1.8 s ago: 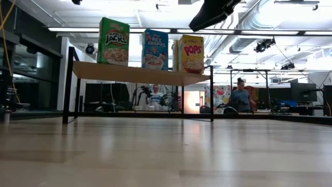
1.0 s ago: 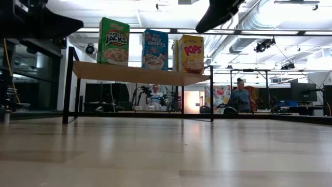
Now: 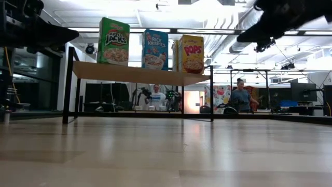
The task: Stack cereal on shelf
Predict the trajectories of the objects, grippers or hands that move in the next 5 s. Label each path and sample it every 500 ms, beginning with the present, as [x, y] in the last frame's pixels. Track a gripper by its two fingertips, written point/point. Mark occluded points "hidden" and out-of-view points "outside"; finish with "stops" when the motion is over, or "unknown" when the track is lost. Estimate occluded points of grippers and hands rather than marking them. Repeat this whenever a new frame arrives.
robot's left gripper: [79, 35]/[79, 35] [79, 35]/[79, 35] [79, 35]/[79, 35] [79, 35]/[79, 35] [79, 35]/[79, 35] [79, 35]/[79, 35] [79, 36]/[79, 35] [79, 35]/[79, 35] [83, 40]/[83, 40] [85, 42]/[85, 42] [85, 42]/[85, 42]
robot's right gripper: [236, 40]/[236, 40] [246, 52]/[246, 52] [250, 81]/[250, 81] [251, 67]/[251, 67] [257, 45]/[257, 45] stops

